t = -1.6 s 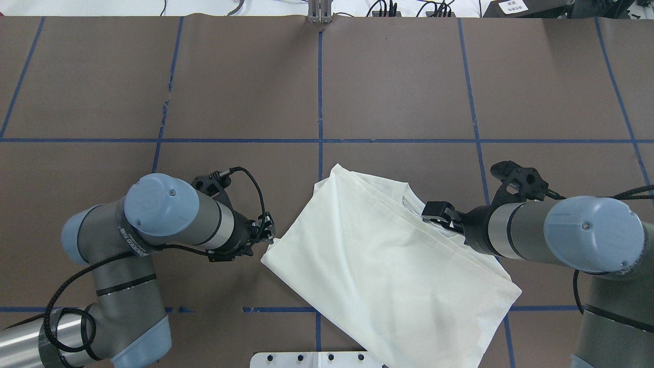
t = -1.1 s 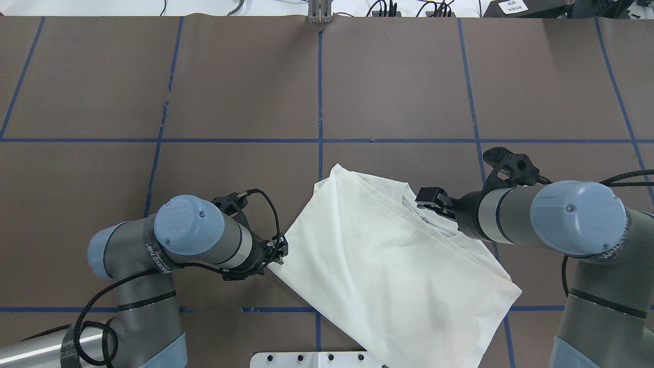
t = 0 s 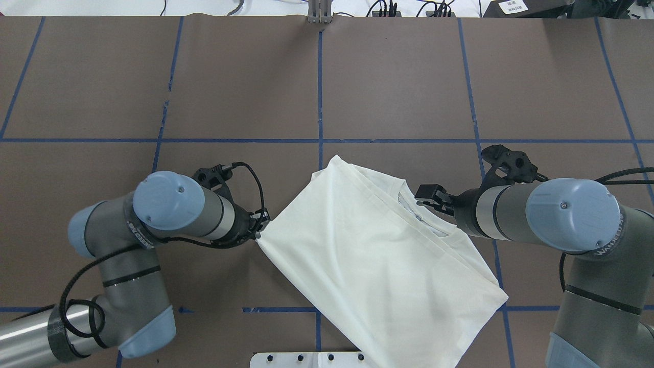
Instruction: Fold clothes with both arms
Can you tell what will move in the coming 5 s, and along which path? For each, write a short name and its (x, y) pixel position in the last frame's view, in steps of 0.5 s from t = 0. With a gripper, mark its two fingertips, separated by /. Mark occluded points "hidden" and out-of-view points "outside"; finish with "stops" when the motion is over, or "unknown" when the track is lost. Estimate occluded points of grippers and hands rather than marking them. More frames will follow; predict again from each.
white T-shirt: (380, 263) (349, 227) (325, 199) (320, 193) stops
robot's left gripper: (258, 234)/(259, 234) (239, 140)/(240, 140) (266, 87)/(266, 87) (241, 85)/(256, 76) (219, 88)/(235, 79) (218, 90)/(234, 80) (219, 90)/(234, 80) (220, 91)/(236, 82) (231, 183)/(249, 171) (245, 272)/(263, 259) (245, 294)/(264, 283)
robot's right gripper: (420, 201)/(457, 222) (406, 196)/(442, 218) (388, 192)/(424, 215) (365, 207)/(400, 231) (361, 246)/(392, 266) (367, 253)/(394, 270) (372, 258)/(388, 269) (377, 263)/(378, 264) stops

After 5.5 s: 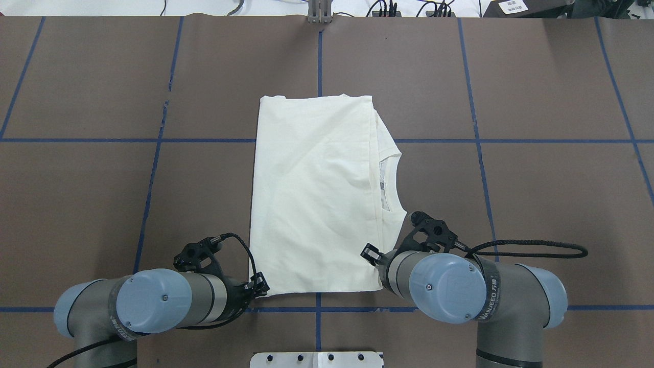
white T-shirt: (321, 195) (322, 196) (322, 197) (327, 223) (334, 239) (336, 215) (339, 205) (334, 199) stops
robot's left gripper: (246, 302)/(265, 290) (247, 303)/(263, 294) (257, 297)/(257, 297) (260, 312)/(261, 312) (258, 327)/(259, 326) (271, 228)/(272, 228) (269, 181)/(269, 181) (267, 159)/(267, 159) (261, 147)/(267, 145) (229, 159)/(241, 155) (246, 178)/(246, 178)
robot's right gripper: (379, 265)/(381, 265) (379, 265)/(380, 266) (380, 266)/(381, 267) (382, 285)/(383, 286) (405, 296)/(407, 298) (400, 211)/(401, 212) (385, 171)/(386, 171) (370, 159)/(372, 160) stops

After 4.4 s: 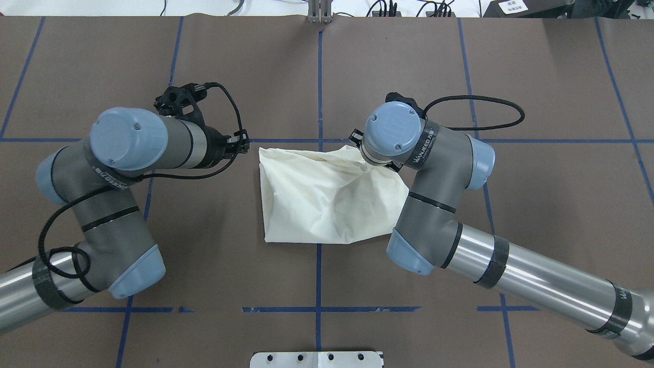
robot's left gripper: (233, 154)/(247, 149) (244, 177)/(244, 177) (256, 189)/(256, 189) (280, 215)/(281, 215) (291, 230)/(291, 230) (295, 259)/(296, 259) (287, 275)/(288, 275) (266, 269)/(266, 269) (292, 232)/(292, 232) (301, 221)/(301, 221) (297, 211)/(297, 211)
robot's right gripper: (372, 156)/(373, 157) (372, 155)/(373, 156) (371, 155)/(372, 156) (370, 155)/(371, 155) (370, 154)/(371, 155) (370, 155)/(371, 155) (370, 155)/(371, 156) (375, 135)/(388, 142) (368, 119)/(401, 136) (349, 159)/(383, 174) (350, 171)/(376, 182)

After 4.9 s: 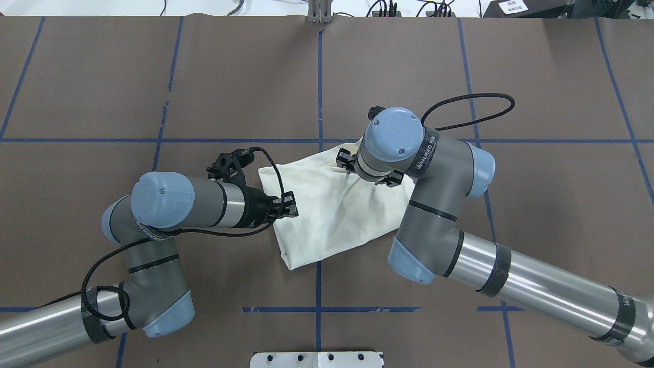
white T-shirt: (338, 203) (341, 196) (343, 189) stops
robot's left gripper: (297, 212)/(297, 212) (295, 208)/(295, 208) (283, 185)/(283, 185) (232, 152)/(232, 152) (116, 115)/(116, 115) outside outside outside outside outside outside
robot's right gripper: (349, 171)/(378, 182) (360, 172)/(362, 172) (353, 124)/(353, 124) (402, 91)/(402, 91) (509, 82)/(509, 82) (628, 110)/(634, 110) (642, 139)/outside outside outside outside outside

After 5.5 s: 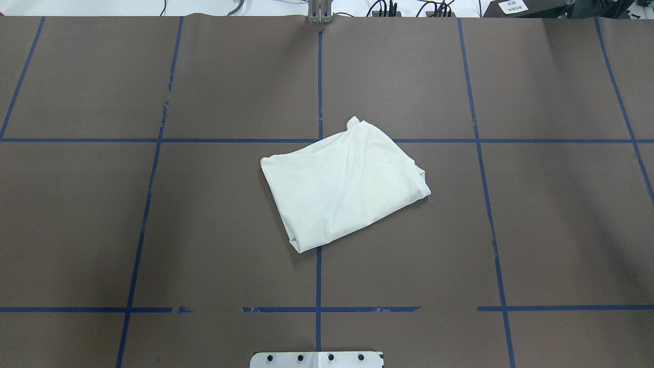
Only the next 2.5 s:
robot's right gripper: outside outside outside (652, 140)/outside (618, 131)/outside (605, 117)/(644, 115)

